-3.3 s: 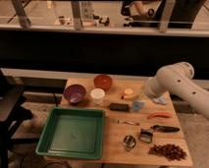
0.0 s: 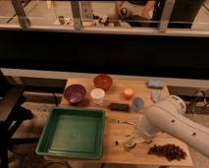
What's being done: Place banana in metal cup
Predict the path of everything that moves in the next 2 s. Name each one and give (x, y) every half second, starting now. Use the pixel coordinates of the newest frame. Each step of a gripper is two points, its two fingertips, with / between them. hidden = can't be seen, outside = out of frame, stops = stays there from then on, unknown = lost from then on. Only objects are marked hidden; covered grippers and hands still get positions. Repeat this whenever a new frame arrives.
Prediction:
yellow banana: (133, 139) (130, 129) (132, 132) (134, 138) (135, 141)
robot's right gripper: (136, 135)/(135, 133) (133, 127)/(131, 123) (139, 137)/(131, 118) (142, 143)/(130, 116) (135, 137)/(126, 117)

